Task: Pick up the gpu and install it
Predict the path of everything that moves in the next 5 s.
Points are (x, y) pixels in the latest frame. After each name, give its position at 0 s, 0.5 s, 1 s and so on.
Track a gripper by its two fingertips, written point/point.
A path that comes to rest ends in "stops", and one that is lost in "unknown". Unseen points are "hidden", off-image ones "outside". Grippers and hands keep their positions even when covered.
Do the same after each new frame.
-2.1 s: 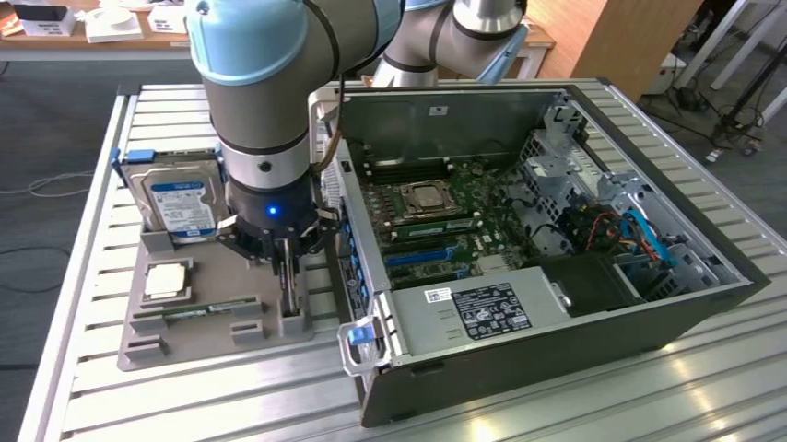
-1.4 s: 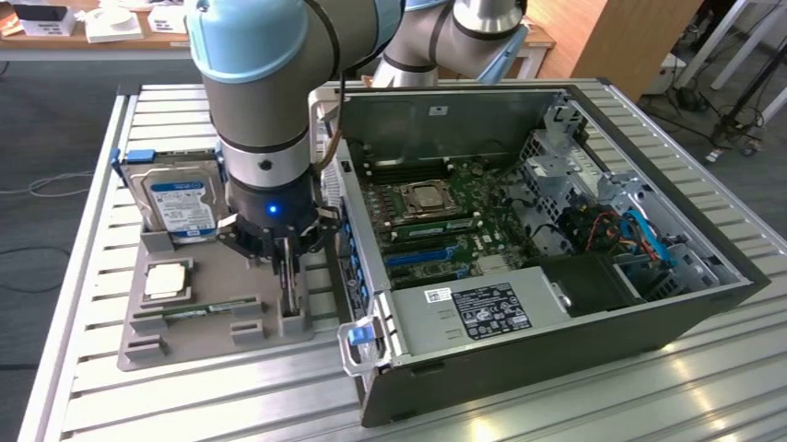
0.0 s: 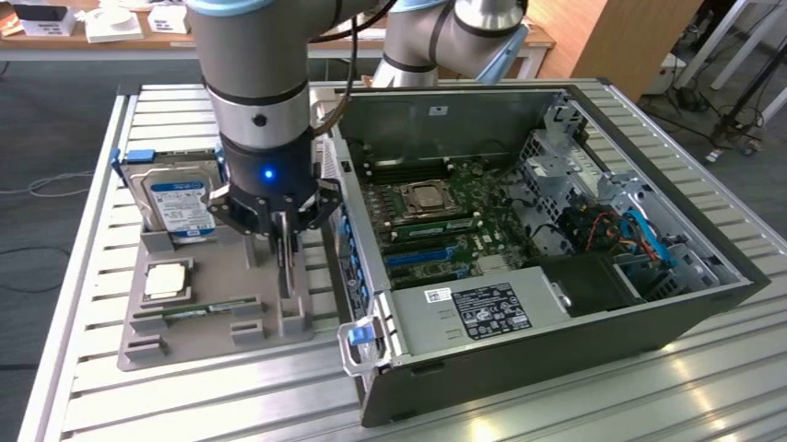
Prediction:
graphics card: (284, 250) (283, 241) (282, 232) (282, 225) (280, 218) (279, 210) (278, 197) (277, 185) (276, 172) (274, 158) (272, 143)
black two-finger gripper: (275, 252)/(291, 250) (274, 242)/(291, 241) (273, 233)/(290, 232) (272, 227)/(289, 226) (271, 221)/(288, 220) (269, 214)/(288, 212) (268, 201)/(287, 200) (266, 188)/(286, 187) (265, 176)/(285, 174) (263, 162)/(284, 161) (261, 148)/(283, 147)

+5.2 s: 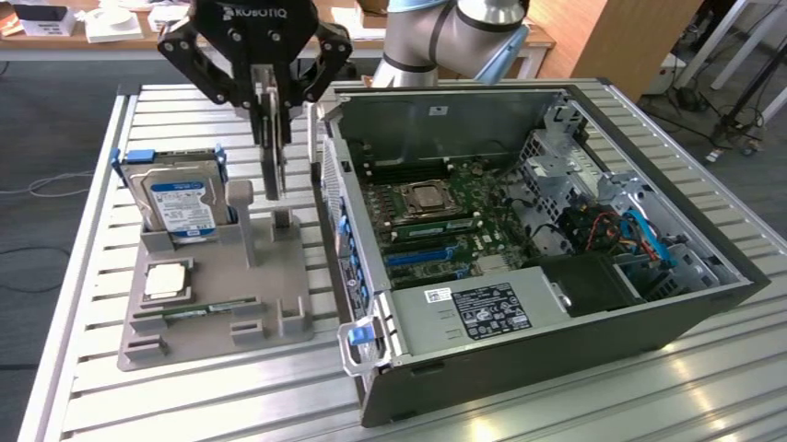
graphics card: (272, 138) (271, 122) (269, 107) (270, 100) (274, 99) (292, 99) (310, 99) (327, 98) (350, 98) (375, 96) (399, 95)
black two-finger gripper: (261, 142)/(283, 141) (258, 126)/(282, 125) (256, 112)/(281, 111) (258, 107)/(283, 106) (262, 107)/(287, 106) (279, 106)/(304, 105) (296, 105)/(321, 104) (314, 105)/(338, 103) (336, 104)/(361, 102) (360, 103)/(384, 101) (383, 101)/(407, 100)

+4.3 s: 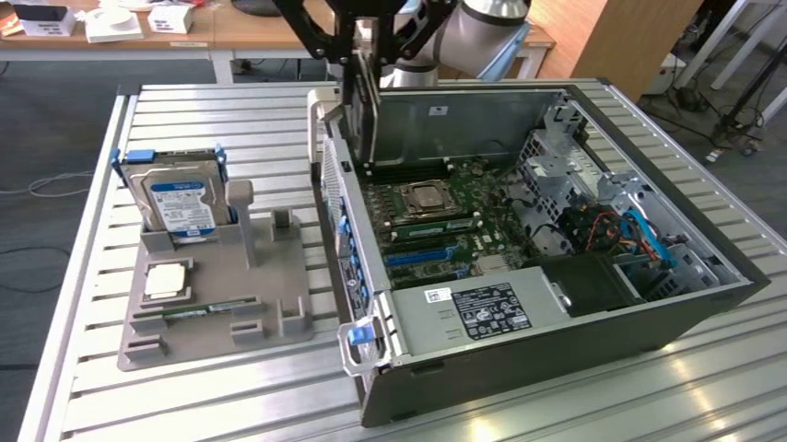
graphics card: (365, 97) (389, 95) (413, 94) (437, 93) (459, 92) (477, 92) (494, 91) (507, 90) (515, 90) stops
black two-finger gripper: (350, 103)/(375, 102) (374, 102)/(398, 100) (396, 100)/(421, 99) (419, 99)/(444, 98) (441, 99)/(465, 97) (460, 98)/(484, 97) (477, 98)/(500, 96) (491, 97)/(514, 95) (500, 97)/(522, 95) stops

